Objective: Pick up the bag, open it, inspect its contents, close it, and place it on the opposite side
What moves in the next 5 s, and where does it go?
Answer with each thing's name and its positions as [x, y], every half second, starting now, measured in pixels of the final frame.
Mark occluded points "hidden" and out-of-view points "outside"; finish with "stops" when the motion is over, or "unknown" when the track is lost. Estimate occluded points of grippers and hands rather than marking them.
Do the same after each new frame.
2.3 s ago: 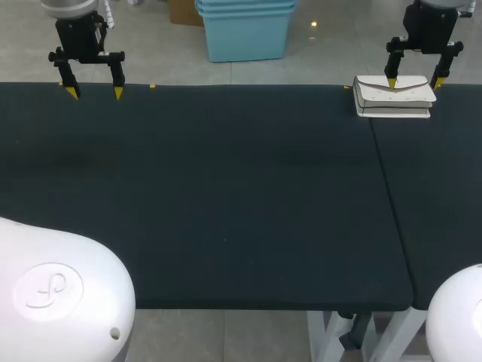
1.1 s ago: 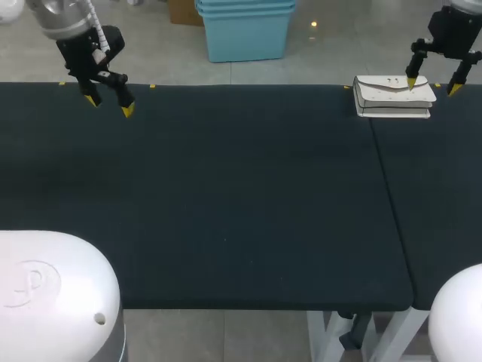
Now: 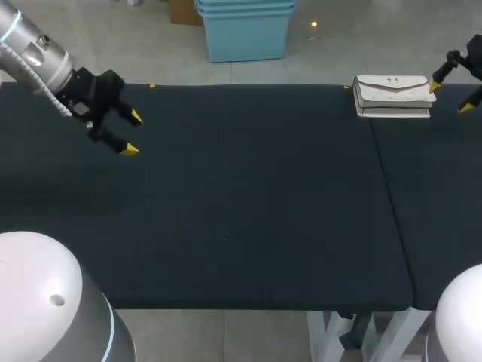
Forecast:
white handbag: [394, 97] [394, 97] [394, 97] [394, 97] [394, 97] [389, 97] [377, 107] [366, 117] [359, 121] [342, 130] [315, 141]
robot's right gripper: [448, 99] [448, 99] [445, 98] [439, 88] [430, 94] [425, 96] [416, 102] [398, 112] [398, 113] [376, 120] [353, 145]

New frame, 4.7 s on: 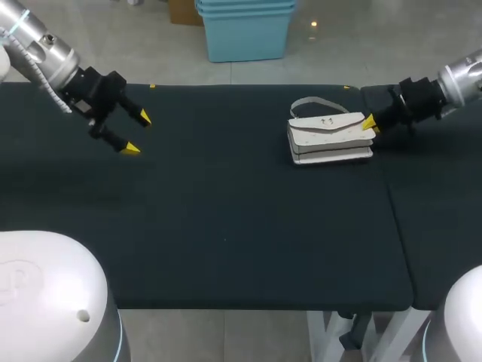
white handbag: [331, 136] [304, 145] [277, 153] [252, 159] [243, 163] [238, 168] stops
robot's left gripper: [139, 134] [139, 134] [139, 134] [139, 134] [139, 134] [139, 134] [139, 134] [139, 134] [139, 134] [146, 131] [151, 131]
robot's right gripper: [368, 128] [339, 155] [317, 159] [290, 162] [282, 168] [278, 171] [298, 157] [300, 140] [301, 137] [298, 138] [300, 147]

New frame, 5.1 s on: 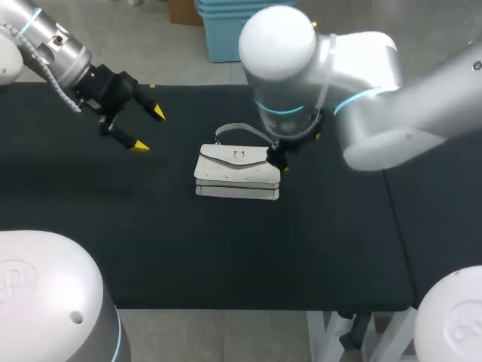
robot's left gripper: [151, 130] [160, 133] [165, 136] [172, 139] [174, 140] [174, 140] [175, 140] [181, 141] [199, 152] [209, 156] [217, 156]
robot's right gripper: [300, 148] [293, 151] [274, 167] [276, 177] [265, 180] [261, 181] stops

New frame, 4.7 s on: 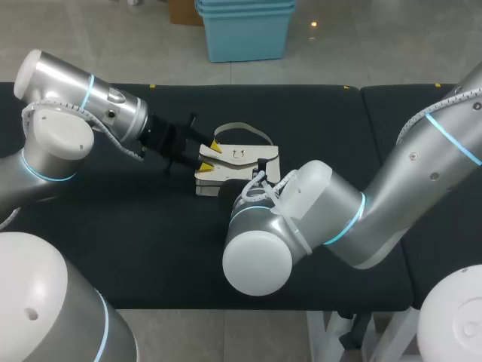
robot's left gripper: [213, 157] [221, 155] [222, 142] [221, 130] [222, 136] [221, 148] [228, 147] [221, 124] [224, 134] [226, 139] [231, 138]

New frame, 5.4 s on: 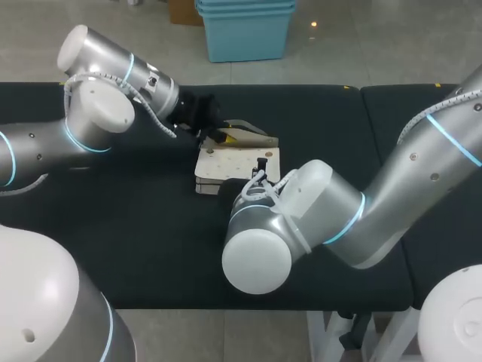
white handbag: [237, 161] [233, 155] [230, 149] stops
robot's left gripper: [232, 136] [231, 129] [227, 116] [226, 116] [225, 107] [225, 107] [224, 107] [222, 107] stops
robot's right gripper: [260, 179] [260, 171] [266, 143] [268, 126] [263, 128] [265, 127] [262, 126] [259, 119] [253, 132] [254, 144] [254, 139]

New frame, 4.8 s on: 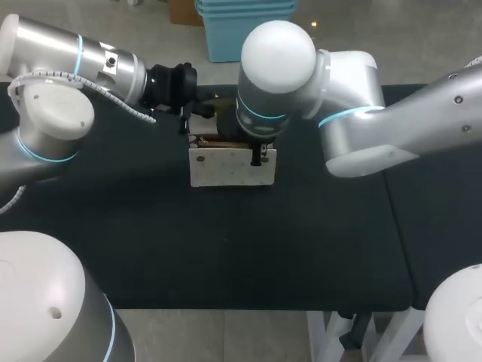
white handbag: [233, 145] [229, 147] [227, 149] [226, 150] [225, 151] stops
robot's left gripper: [221, 107] [217, 110] [219, 109] [218, 110] [214, 111] stops
robot's right gripper: [255, 140] [249, 136] [248, 145] [249, 146] [244, 147] [245, 157] [242, 151] stops

